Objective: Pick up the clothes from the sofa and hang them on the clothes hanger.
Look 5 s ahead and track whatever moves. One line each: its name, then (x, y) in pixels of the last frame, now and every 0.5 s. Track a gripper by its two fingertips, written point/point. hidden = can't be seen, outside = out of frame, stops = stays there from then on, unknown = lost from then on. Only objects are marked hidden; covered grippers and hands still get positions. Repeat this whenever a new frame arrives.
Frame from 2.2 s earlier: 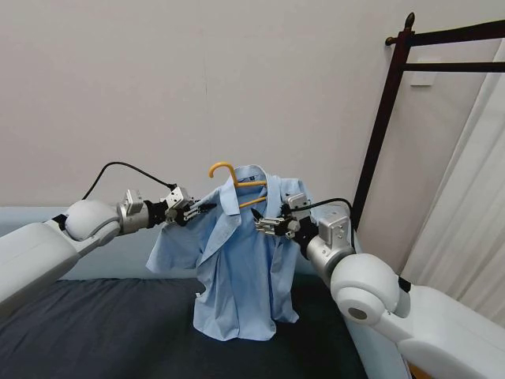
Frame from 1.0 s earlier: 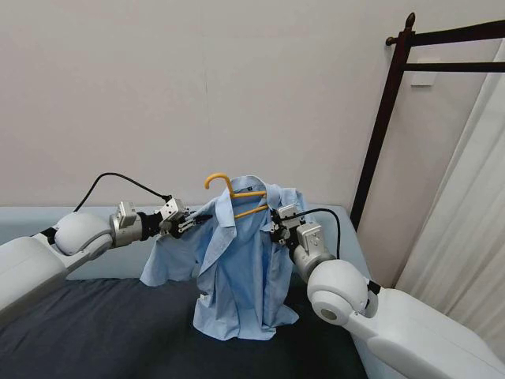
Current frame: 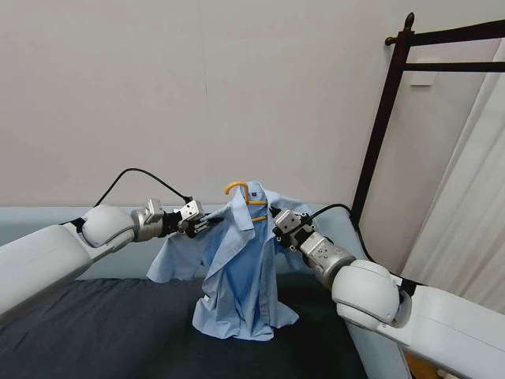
light blue shirt: (240, 257) (249, 235) (260, 230) (265, 231) (274, 232) (300, 247) (309, 260) (311, 265) (310, 269) (304, 270) (298, 264)
orange clothes hanger: (248, 210) (254, 177) (264, 160) (261, 163) (262, 167) (283, 185) (284, 193) (282, 198) (279, 200) (282, 196) (290, 187)
robot's left gripper: (220, 218)/(220, 219) (225, 186)/(225, 187) (233, 167)/(233, 168) (228, 167)/(228, 167) (230, 173)/(230, 174) (256, 189)/(256, 190) (259, 197)/(259, 197) (258, 200)/(258, 200) (257, 198)/(257, 200) (249, 162)/(251, 183) (228, 132)/(240, 167)
robot's right gripper: (272, 210)/(272, 210) (271, 185)/(271, 185) (277, 178)/(277, 179) (274, 181)/(265, 187) (325, 148)/(300, 165) (344, 176)/(323, 201) (334, 191)/(320, 212) (327, 205)/(322, 213) (322, 215)/(320, 218) (323, 211)/(321, 213) (323, 206)/(321, 207)

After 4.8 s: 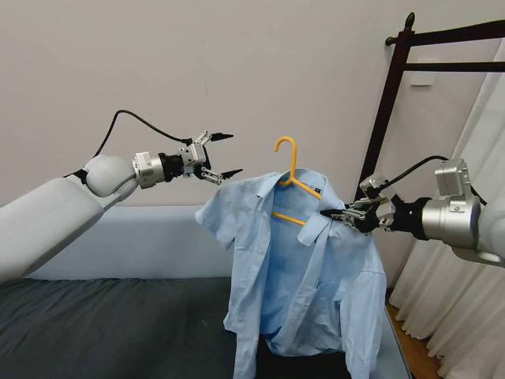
light blue shirt: (300, 271) (298, 257) (303, 255) (303, 251) (303, 251) (304, 252) (305, 253) (327, 251) (350, 250) (371, 244) (384, 220)
orange clothes hanger: (287, 193) (292, 180) (295, 177) (296, 172) (297, 171) (297, 169) (298, 165) (332, 159) (366, 153) (396, 144) (411, 122)
robot's left gripper: (230, 138)/(239, 169) (226, 162)/(245, 192) (244, 183)/(272, 202) (252, 180)/(270, 191) (261, 191)/(261, 191) (259, 191)/(259, 191) (256, 201)/(256, 201) (253, 201)/(254, 202) (198, 198)/(216, 204) (168, 251)/(202, 254) (166, 278)/(200, 279)
robot's right gripper: (326, 208)/(324, 210) (330, 194)/(327, 195) (327, 193)/(325, 194) (330, 188)/(328, 189) (328, 189)/(326, 190) (329, 179)/(327, 180) (328, 174)/(326, 175) (321, 170)/(319, 171) (361, 166)/(358, 166) (425, 158)/(422, 158) (437, 132)/(433, 133)

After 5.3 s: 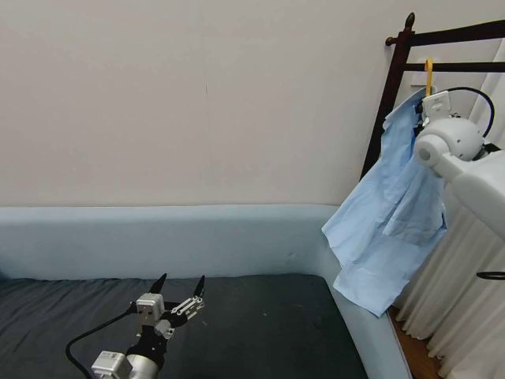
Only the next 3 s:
orange clothes hanger: (420, 109) (428, 95) (429, 106) (423, 108) stops
robot's left gripper: (166, 277)/(201, 279) (168, 276)/(203, 278) (162, 276)/(198, 280) (162, 282)/(199, 286) (146, 311)/(183, 311) (134, 346)/(174, 344) (129, 347)/(170, 345)
robot's right gripper: (435, 118)/(432, 119) (439, 102)/(436, 103) (436, 116)/(433, 116) (442, 93)/(417, 97) (439, 155)/(397, 156) (394, 324)/(352, 331) (399, 339)/(356, 343)

